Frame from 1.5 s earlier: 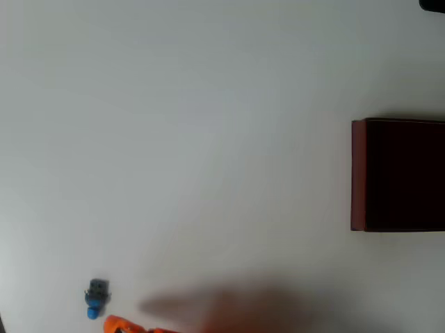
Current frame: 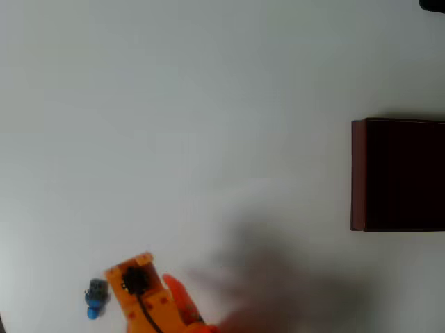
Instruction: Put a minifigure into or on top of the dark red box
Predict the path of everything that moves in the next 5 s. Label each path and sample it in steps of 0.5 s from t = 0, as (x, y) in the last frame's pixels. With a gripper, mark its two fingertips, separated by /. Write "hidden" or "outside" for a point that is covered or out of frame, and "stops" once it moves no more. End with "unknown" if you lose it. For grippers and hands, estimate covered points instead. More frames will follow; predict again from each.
blue and grey minifigure: (96, 298) hidden hidden hidden (96, 298) (95, 298) (90, 295) hidden (100, 285) hidden hidden
orange robot gripper: (165, 275)/(161, 278) (115, 297)/(109, 296) (97, 304)/(90, 301) (93, 310)/(79, 305) (96, 311)/(68, 303) (106, 306)/(74, 299) (96, 296)/(76, 293) (93, 292)/(80, 291) (132, 276)/(117, 277) (258, 229)/(245, 232) (385, 182)/(372, 187)

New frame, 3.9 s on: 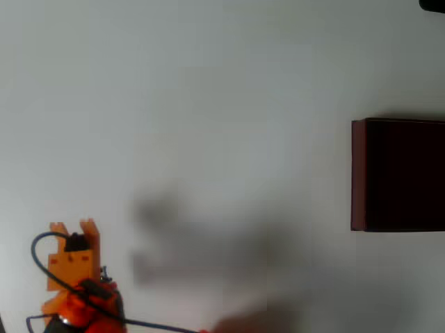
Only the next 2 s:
blue and grey minifigure: (100, 285) hidden hidden hidden (408, 179)
orange robot gripper: (106, 286)/(92, 286) (233, 238)/(219, 241) (360, 191)/(347, 196) (409, 180)/(394, 186) (285, 213)/(275, 218)

